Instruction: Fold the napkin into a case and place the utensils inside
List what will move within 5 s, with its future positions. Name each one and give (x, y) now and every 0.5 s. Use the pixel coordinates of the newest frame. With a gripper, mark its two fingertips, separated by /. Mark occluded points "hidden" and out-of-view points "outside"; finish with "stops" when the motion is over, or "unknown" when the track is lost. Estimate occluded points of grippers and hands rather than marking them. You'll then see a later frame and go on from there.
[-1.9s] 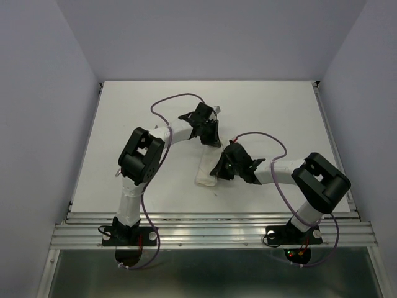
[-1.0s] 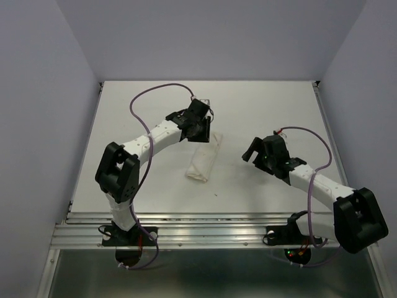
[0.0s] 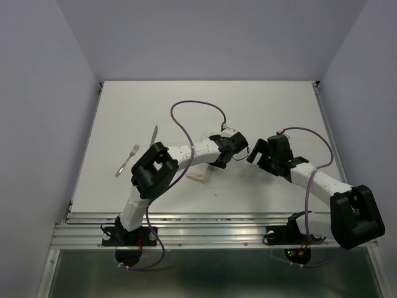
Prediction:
white cloth napkin: (203, 156) (205, 155) (223, 158) (238, 165) (234, 162) (227, 156) (227, 156) (227, 156) (226, 154) (223, 148) (223, 148)
robot's left gripper: (209, 161)/(216, 164) (211, 161)/(211, 161) (227, 161)/(227, 161) (240, 160)/(240, 160) (231, 160)/(231, 160) (216, 156)/(220, 153) (207, 141)/(207, 141) (215, 168)/(215, 168) (212, 167)/(212, 167) (196, 141)/(196, 141) (144, 141)/(154, 138)
robot's right gripper: (248, 158)/(265, 167) (248, 159)/(265, 167) (250, 157)/(266, 166) (257, 149)/(273, 159) (258, 147)/(274, 157) (256, 148)/(272, 157) (242, 141)/(242, 141) (235, 137)/(235, 137) (237, 137)/(237, 137) (232, 119)/(239, 122) (233, 118)/(242, 122)

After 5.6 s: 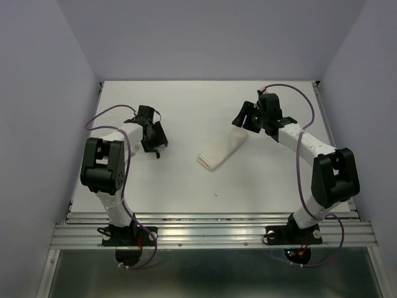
silver table knife: (154, 142) (166, 147) (167, 147) (171, 148) stops
robot's left gripper: (157, 150)/(167, 145) (177, 124)/(187, 122) (166, 142)/(177, 142) (174, 142)/(174, 142) (171, 145)/(175, 145) (174, 145)/(174, 145) (184, 140)/(184, 140) (177, 140)/(181, 141) (168, 143)/(176, 144) (168, 147)/(176, 148) (170, 148)/(175, 148)
robot's right gripper: (232, 123)/(241, 126) (234, 124)/(244, 127) (234, 125)/(243, 128) (234, 125)/(243, 128) (234, 125)/(243, 129) (234, 125)/(243, 129) (234, 128)/(244, 131) stops

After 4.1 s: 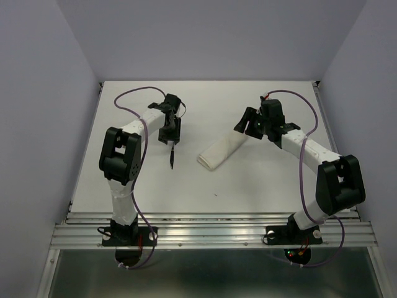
silver table knife: (173, 150) (173, 150) (173, 149) (173, 148) (173, 148) (173, 148) (173, 148) (173, 148) (175, 149) (181, 151) (190, 152)
robot's left gripper: (168, 143)/(176, 144) (168, 148)/(176, 148) (171, 148)/(175, 148) (175, 145)/(175, 145) (178, 142)/(178, 142) (172, 139)/(180, 140) (172, 143)/(177, 143) (174, 143)/(177, 144) (177, 145)/(178, 145) (182, 148)/(183, 148) (189, 144)/(190, 144)

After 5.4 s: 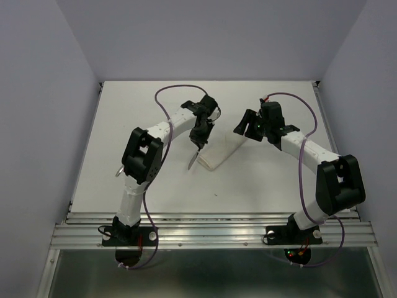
white cloth napkin: (223, 148) (223, 148) (223, 148) (222, 149) (220, 151) (219, 152) (217, 153) stops
silver table knife: (198, 152) (208, 153) (208, 155) (209, 156) (210, 157) (212, 155) (212, 153) (212, 151) stops
robot's left gripper: (201, 147)/(202, 147) (211, 149)/(212, 150) (213, 150)/(214, 151) (213, 154)/(214, 155) (215, 154)/(216, 154) (216, 153)/(216, 153) (217, 148)/(218, 148) (216, 148)/(217, 148) (216, 145)/(217, 146) (216, 145)/(217, 146) (213, 142)/(217, 145)
robot's right gripper: (234, 131)/(243, 134) (237, 126)/(247, 131) (242, 123)/(248, 126) (240, 128)/(242, 129) (238, 130)/(239, 130) (236, 131)/(237, 131) stops

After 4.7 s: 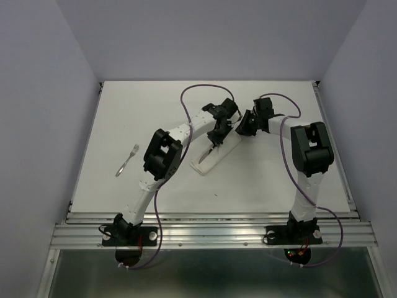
robot's left gripper: (216, 144)/(217, 146) (213, 141)/(216, 143) (208, 147)/(212, 150) (210, 147)/(213, 149) (209, 148)/(212, 149) (209, 148)/(213, 150) (209, 150)/(212, 152) (209, 150)/(211, 151) (211, 150)/(212, 151) (214, 148)/(215, 149) (210, 146)/(215, 149)

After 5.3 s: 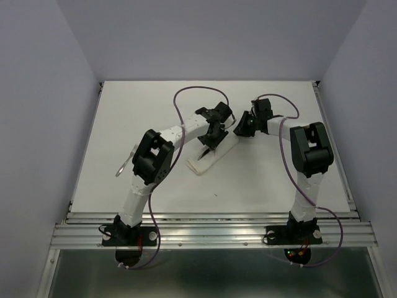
silver fork: (127, 160) (127, 160) (127, 160) (130, 162) (133, 163) (134, 163) (134, 162) (133, 159) (141, 152) (162, 141) (176, 140)
robot's left gripper: (206, 145)/(212, 150) (173, 135)/(181, 137) (124, 158)/(132, 154) (124, 152)/(129, 146) (158, 153)/(165, 150) (128, 155)/(138, 143) (135, 164)/(141, 152) (132, 168)/(136, 157) (136, 155)/(136, 155) (165, 141)/(165, 141) (181, 142)/(181, 142)
robot's right gripper: (233, 133)/(234, 134) (239, 134)/(244, 136) (244, 132)/(253, 136) (242, 133)/(250, 136) (241, 133)/(250, 137) (241, 134)/(249, 137) stops

